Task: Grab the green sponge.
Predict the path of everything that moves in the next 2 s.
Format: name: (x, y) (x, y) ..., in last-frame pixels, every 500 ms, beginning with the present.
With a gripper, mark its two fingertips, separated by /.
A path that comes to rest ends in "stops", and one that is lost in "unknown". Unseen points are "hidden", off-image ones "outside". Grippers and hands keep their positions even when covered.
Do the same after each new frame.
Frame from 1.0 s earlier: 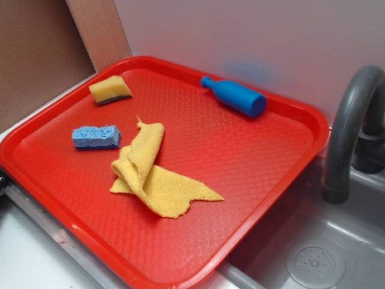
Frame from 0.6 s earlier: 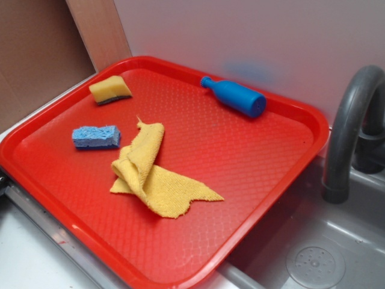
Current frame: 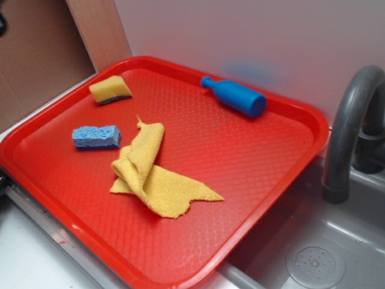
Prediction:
yellow and green sponge: (111, 90) (111, 90) (111, 90) (111, 90) (100, 91)
robot's right gripper: outside (17, 20)/(36, 28) (63, 51)/(81, 61) (78, 79)/(94, 91) (78, 74)/(88, 81)

